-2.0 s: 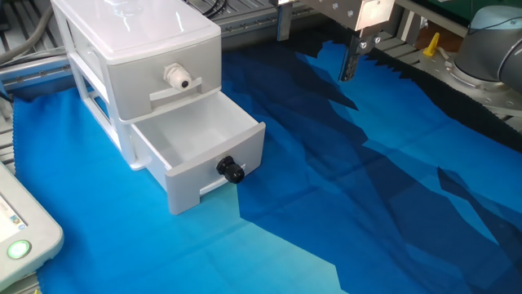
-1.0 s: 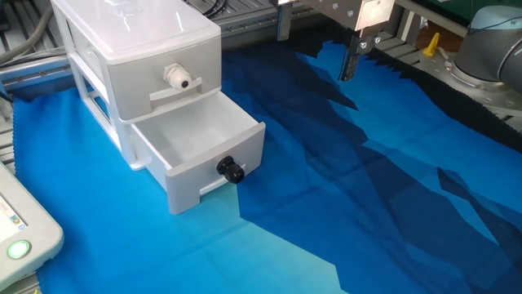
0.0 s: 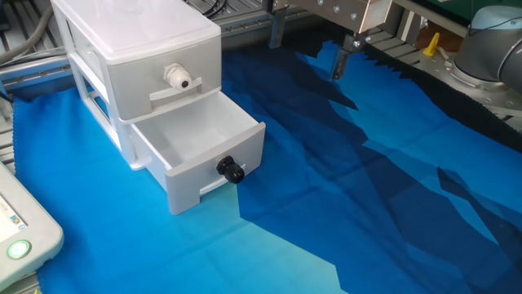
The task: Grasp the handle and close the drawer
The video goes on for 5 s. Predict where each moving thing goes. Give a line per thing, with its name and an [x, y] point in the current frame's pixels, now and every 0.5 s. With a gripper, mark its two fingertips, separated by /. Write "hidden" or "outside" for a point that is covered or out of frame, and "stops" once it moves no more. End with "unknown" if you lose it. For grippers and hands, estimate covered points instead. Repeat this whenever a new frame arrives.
gripper: [305, 59]/[301, 56] [304, 59]/[299, 57] [304, 59]/[299, 57] [304, 60]/[299, 57] [304, 60]/[299, 58] [302, 60]/[298, 58] [298, 63]/[293, 61] [277, 64]/[272, 62] [253, 61]/[248, 58] [222, 53]/[216, 50] [213, 60]/[207, 57]

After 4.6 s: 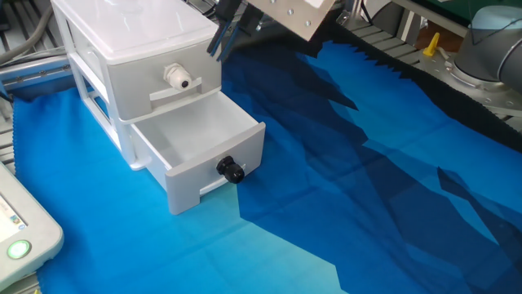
gripper: [215, 53]/[210, 50] [222, 70]/[216, 68] [246, 97]/[241, 95] [260, 108]/[255, 106] [264, 114]/[260, 112] [257, 112]/[253, 110] [258, 113]/[255, 112] [268, 119]/[264, 117] [272, 121]/[268, 119] [270, 120]/[266, 118] [266, 116]/[262, 115]

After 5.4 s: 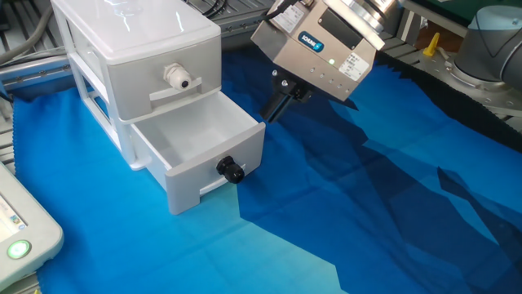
gripper: [265, 115]/[261, 114] [264, 114]/[260, 113] [264, 115]/[260, 113] [268, 116]/[264, 115] [284, 120]/[280, 119] [289, 119]/[285, 118] [293, 119]/[289, 119] [284, 121]/[281, 120] [279, 123]/[275, 122] [276, 123]/[272, 122] [278, 126]/[267, 123]

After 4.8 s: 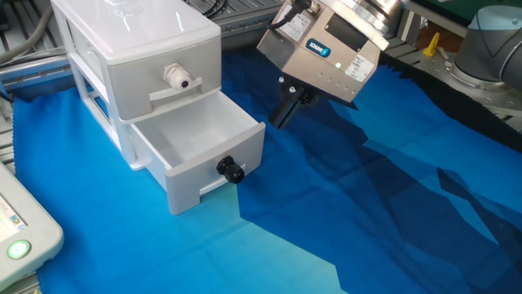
gripper: [274, 122]/[271, 121] [281, 129]/[262, 126] [269, 141]/[247, 137] [252, 153]/[230, 149] [238, 161]/[216, 158] [242, 167]/[220, 164] [240, 169]/[226, 167] [240, 169]/[229, 168] [242, 168]/[231, 167] [236, 167]/[233, 166] [239, 166]/[235, 165]

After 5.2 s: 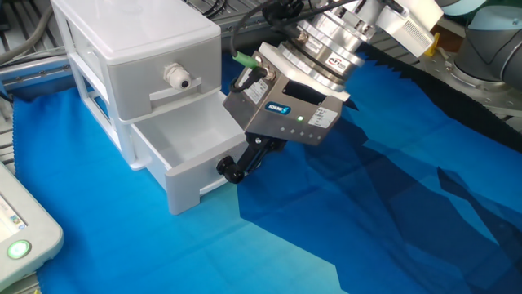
gripper: [243, 166]/[240, 166] [243, 163]/[239, 162] [245, 164]/[241, 163] [243, 162]/[239, 161] [242, 162]/[238, 161] [238, 164]/[234, 163] [240, 170]/[237, 170] [249, 168]/[227, 167] [248, 167]/[226, 166] [238, 169]/[227, 169] [240, 170]/[218, 169]

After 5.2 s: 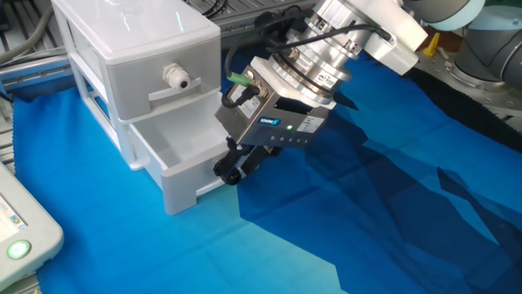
white drawer with black knob: [190, 146] [190, 146] [190, 146] [190, 146] [189, 146] [187, 145] [184, 143] [181, 140] [179, 135] [177, 127] [175, 120]
gripper: [242, 170]/[220, 169] [247, 171]/[214, 172] [241, 178]/[213, 179] [235, 178]/[211, 176] [226, 175]/[222, 174] [224, 175]/[220, 174] [218, 174]/[214, 173] [215, 169]/[211, 169] [214, 161]/[211, 161] [210, 152]/[207, 151] [204, 143]/[201, 142]

